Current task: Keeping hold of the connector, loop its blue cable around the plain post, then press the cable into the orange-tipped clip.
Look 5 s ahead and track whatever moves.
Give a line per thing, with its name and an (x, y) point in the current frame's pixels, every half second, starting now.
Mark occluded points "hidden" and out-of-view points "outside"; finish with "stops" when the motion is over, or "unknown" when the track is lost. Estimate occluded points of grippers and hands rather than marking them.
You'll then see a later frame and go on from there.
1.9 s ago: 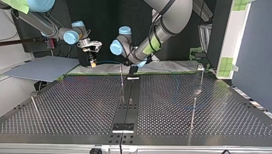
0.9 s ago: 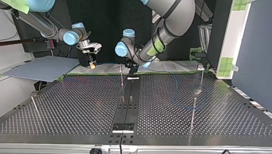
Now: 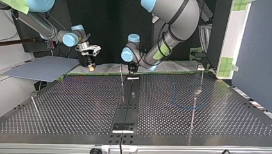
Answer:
blue cable with connector: (161, 83) (160, 84) (159, 86) (158, 86) (157, 86) (157, 87) (157, 87) (157, 87) (157, 87) (157, 86) (157, 85)
robot's left gripper: (132, 73) (134, 75) (135, 77) (136, 77) (135, 79) (135, 80) (136, 81) (135, 81) (134, 80) (136, 73) (136, 67)
robot's right gripper: (93, 68) (91, 70) (89, 73) (85, 76) (84, 78) stops

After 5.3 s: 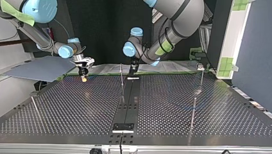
robot's left gripper: (135, 66) (132, 66) (125, 63) (124, 63) (125, 62) (126, 62) (127, 60) (128, 60) (130, 59) (135, 53) (141, 47)

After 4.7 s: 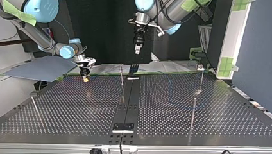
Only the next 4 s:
robot's left gripper: (137, 51) (144, 45) (150, 37) (153, 34) stops
robot's right gripper: (87, 79) (84, 79) (84, 83) stops

